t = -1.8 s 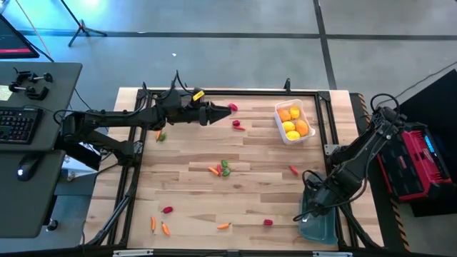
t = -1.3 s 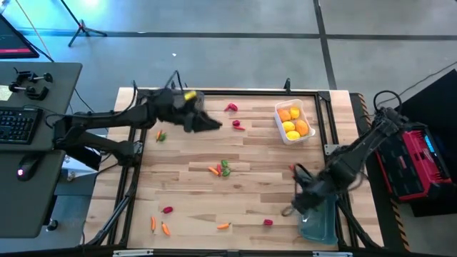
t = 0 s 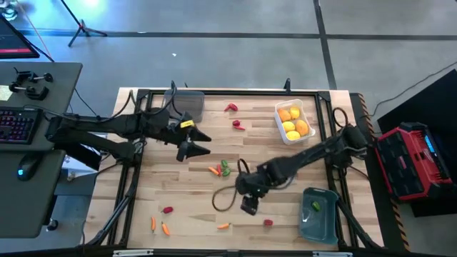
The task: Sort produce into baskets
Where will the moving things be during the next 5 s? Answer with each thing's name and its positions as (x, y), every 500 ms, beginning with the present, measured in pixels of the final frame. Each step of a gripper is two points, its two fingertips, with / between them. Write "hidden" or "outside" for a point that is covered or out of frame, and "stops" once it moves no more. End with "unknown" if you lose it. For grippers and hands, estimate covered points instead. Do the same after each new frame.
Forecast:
red pepper: (268, 222) hidden hidden hidden (276, 212) hidden hidden hidden hidden hidden hidden
robot's right gripper: (247, 206)/(251, 197) (265, 229)/(268, 218) (264, 227)/(267, 216) (263, 222)/(266, 212) (265, 208)/(273, 204) (272, 214)/(281, 213) (274, 208)/(283, 207) (271, 206)/(279, 204) (270, 203)/(272, 203) (309, 212)/(311, 211) (319, 217)/(322, 216)

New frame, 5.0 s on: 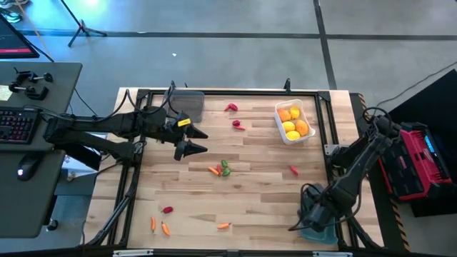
round green pepper: (226, 172) (226, 172) (226, 172) (226, 172) hidden hidden hidden hidden hidden hidden (255, 195)
robot's left gripper: (207, 138)/(207, 149) (207, 139)/(207, 149) (207, 139)/(207, 149) (211, 142)/(212, 152) (219, 163)/(226, 174) (221, 165)/(228, 177) (225, 166)/(230, 175) (224, 170)/(229, 179) (227, 171)/(227, 171) (253, 184)/(253, 184) (255, 198)/(255, 198)
robot's right gripper: (319, 217)/(322, 216) (325, 217)/(328, 216) (316, 220)/(325, 216) (305, 189)/(316, 188) (285, 166)/(295, 163) (284, 164)/(294, 160) (284, 162)/(294, 158) (284, 162)/(294, 158) (284, 162)/(294, 158) (313, 198)/(321, 193) (309, 194)/(309, 194)

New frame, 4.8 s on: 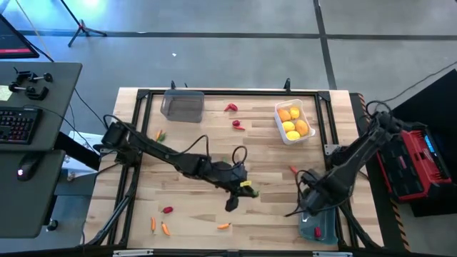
round green pepper: (255, 194) (256, 196) (265, 198) (285, 204) (298, 199) (301, 194) hidden (303, 228) stops
robot's left gripper: (255, 195)/(255, 195) (256, 198)/(256, 198) (256, 197)/(256, 197) (280, 204)/(280, 204) (304, 199)/(304, 201) (301, 194)/(302, 196) (301, 184)/(302, 191) (271, 171)/(271, 181) (230, 151)/(235, 160) (219, 153)/(227, 158) (222, 160)/(230, 163)
robot's right gripper: (313, 198)/(317, 195) (303, 190)/(304, 189) (296, 185)/(296, 185) (304, 155)/(304, 155) (303, 155)/(303, 154) (302, 156)/(302, 156) (301, 156)/(301, 155) (298, 151)/(298, 151) (297, 149)/(297, 149) (291, 146)/(291, 146) (290, 145)/(290, 145)

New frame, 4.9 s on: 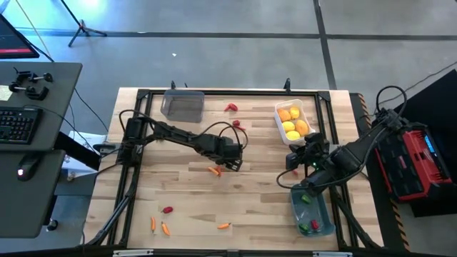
small green pepper: hidden hidden hidden (300, 189) (300, 194) (300, 198) (301, 199) hidden hidden hidden (298, 200)
robot's left gripper: (222, 159)/(230, 163) (230, 161)/(231, 162) (275, 187)/(275, 187) (298, 189)/(299, 191) (299, 183)/(300, 186) (293, 182)/(295, 192) (249, 164)/(252, 174) (222, 157)/(225, 165) (220, 159)/(223, 167) (218, 159)/(222, 168) (213, 166)/(214, 175)
robot's right gripper: (290, 145)/(290, 145) (290, 146)/(290, 146) (296, 141)/(296, 141) (293, 140)/(293, 140) (291, 142)/(291, 141) (293, 144)/(293, 144) (304, 195)/(304, 195) (298, 211)/(298, 211) (297, 217)/(297, 217) (298, 230)/(298, 230) (305, 232)/(305, 232)

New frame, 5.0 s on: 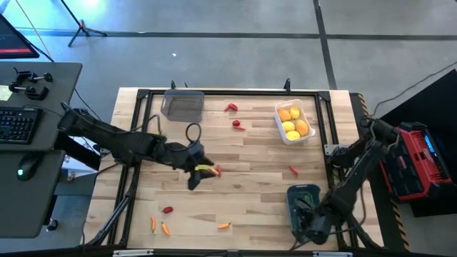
red pepper: (167, 210) hidden hidden hidden hidden (288, 203) (294, 201) hidden hidden hidden hidden
robot's left gripper: (213, 166)/(214, 175) (157, 207)/(162, 213) (162, 204)/(167, 210) (164, 207)/(168, 213) (213, 208)/(213, 210) (273, 200)/(273, 200) (296, 201)/(296, 204) (298, 199)/(298, 202) (299, 196)/(299, 199) (294, 192)/(294, 201) (250, 177)/(251, 187)
robot's right gripper: (305, 232)/(305, 232) (296, 206)/(296, 206) (290, 200)/(290, 200) (292, 201)/(292, 201) (293, 195)/(293, 195) (293, 186)/(293, 186) (290, 177)/(290, 177) (287, 173)/(287, 173) (287, 173)/(287, 173) (287, 173)/(287, 173) (287, 169)/(287, 169)

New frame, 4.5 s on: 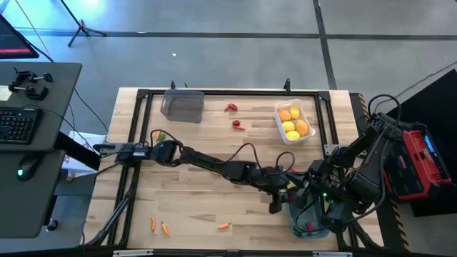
green pepper: (162, 137) hidden hidden hidden hidden (162, 137) (162, 137) hidden hidden (240, 184) (277, 212)
robot's left gripper: (294, 192)/(294, 201) (250, 177)/(251, 187) (210, 160)/(211, 169) (171, 151)/(175, 159) (160, 140)/(167, 144) (158, 135)/(167, 136) (160, 136)/(168, 138) (165, 140)/(167, 141) (198, 140)/(198, 140) (242, 192)/(243, 193) (282, 216)/(282, 217)
robot's right gripper: (287, 173)/(287, 173) (287, 169)/(287, 169) (273, 158)/(273, 158) (272, 137)/(272, 137) (261, 159)/(261, 159) (250, 157)/(250, 157) (245, 148)/(245, 148) (245, 148)/(245, 148) (261, 137)/(261, 137) (266, 146)/(266, 146) (269, 145)/(269, 145)

